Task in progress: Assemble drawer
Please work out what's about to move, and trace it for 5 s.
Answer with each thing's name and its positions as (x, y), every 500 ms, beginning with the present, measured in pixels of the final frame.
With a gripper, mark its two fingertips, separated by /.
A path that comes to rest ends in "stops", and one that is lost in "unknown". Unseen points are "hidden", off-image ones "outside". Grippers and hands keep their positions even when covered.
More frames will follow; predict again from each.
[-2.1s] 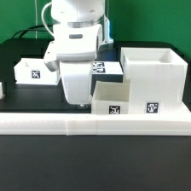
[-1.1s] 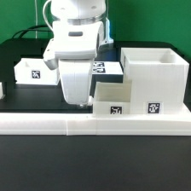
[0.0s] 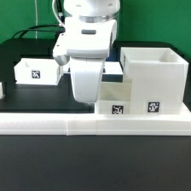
white drawer with knob: (115, 99) (116, 99) (116, 99) (116, 100) (116, 100) (116, 100) (116, 100) (117, 101) (126, 101) (130, 101) (131, 101)
gripper: (89, 103)/(92, 83) (90, 103)/(92, 83) (90, 103)/(94, 83) (88, 100)/(84, 79) (87, 101)/(83, 80) (89, 101)/(85, 80) (90, 101)/(92, 80) (88, 102)/(89, 80) (90, 102)/(92, 79) (102, 102)/(103, 79) (92, 99)/(93, 77)

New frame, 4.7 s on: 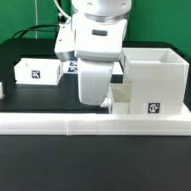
white drawer with knob: (131, 101) (131, 101) (137, 101) (142, 99) (142, 100) stops
gripper: (91, 101)/(93, 79) (94, 99)/(94, 77) (100, 100)/(100, 78) (108, 96)/(109, 73) (85, 101)/(83, 79) (69, 80)/(69, 63) (67, 71)/(69, 56) (59, 70)/(69, 58) (37, 60)/(59, 54) (37, 60)/(63, 55) (43, 65)/(69, 65)

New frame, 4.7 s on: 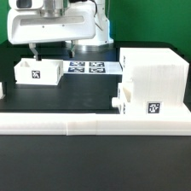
white drawer with knob: (39, 71) (39, 71) (39, 71) (39, 71) (40, 72) (41, 72) (47, 70) (54, 69) (61, 72) (68, 75) (75, 77)
gripper: (40, 60)/(66, 58) (44, 69)/(70, 69) (46, 75)/(71, 75) (48, 75)/(73, 75) (53, 75)/(69, 75) (60, 75)/(62, 75) (61, 75)/(63, 75) (74, 70)/(75, 70) (79, 70)/(81, 70) (75, 74)/(76, 74) (75, 74)/(75, 73)

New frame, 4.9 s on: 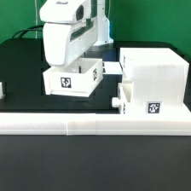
white drawer with knob: (73, 77) (82, 79) (91, 81) (95, 83) (98, 83) (103, 82) (106, 82) (106, 82) (103, 83) stops
gripper: (75, 74)/(76, 73) (78, 76)/(78, 75) (79, 77)/(79, 76) (84, 81)/(83, 81) (85, 81)/(85, 80) (89, 78)/(89, 77) (94, 79)/(94, 78) (94, 79)/(94, 78) (96, 81)/(96, 80) (94, 82)/(94, 81) (94, 81)/(94, 80)

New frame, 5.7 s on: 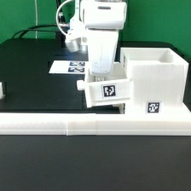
gripper: (98, 82)/(98, 82) (99, 82)/(99, 81) (98, 83)/(98, 82) (100, 82)/(100, 82) (103, 82)/(103, 82) (99, 81)/(99, 80) (94, 68)/(95, 59) (76, 50)/(79, 41) (69, 60)/(69, 49) (61, 74)/(62, 61) (58, 77)/(60, 63)

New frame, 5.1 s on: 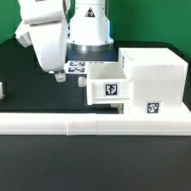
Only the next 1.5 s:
white drawer with knob: (109, 82) (123, 81) (145, 82) (143, 82)
gripper: (60, 79)/(62, 64) (86, 80)/(88, 65) (111, 84)/(114, 68) (80, 75)/(84, 58)

